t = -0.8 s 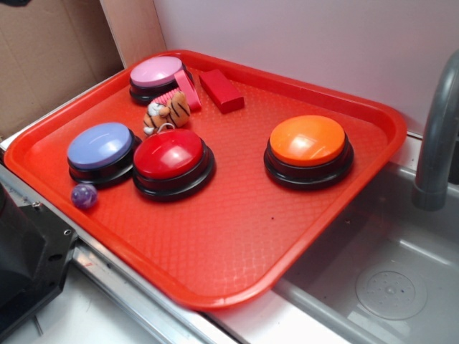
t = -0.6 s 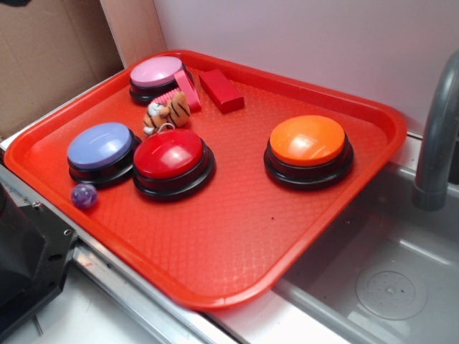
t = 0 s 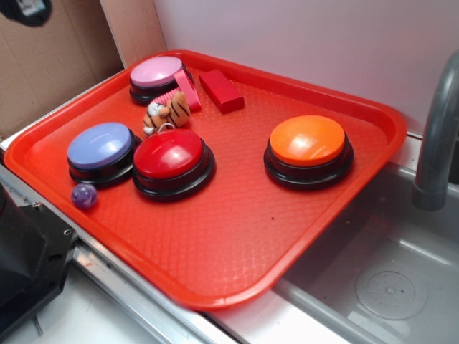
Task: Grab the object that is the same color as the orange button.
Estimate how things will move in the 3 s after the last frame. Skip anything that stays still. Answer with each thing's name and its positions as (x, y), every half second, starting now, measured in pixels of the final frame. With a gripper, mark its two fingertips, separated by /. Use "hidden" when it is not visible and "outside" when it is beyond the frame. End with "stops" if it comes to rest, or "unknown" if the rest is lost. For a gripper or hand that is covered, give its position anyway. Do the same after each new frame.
orange plush tiger: (166, 113) (166, 113) (166, 113) (166, 113) (165, 113) (157, 108) (152, 88)
robot's right gripper: (8, 12)/(41, 23) (63, 38)/(94, 53) (111, 76)/(143, 89) (133, 106)/(169, 117) (141, 122)/(176, 134) (146, 126)/(168, 135) (142, 117)/(161, 126)

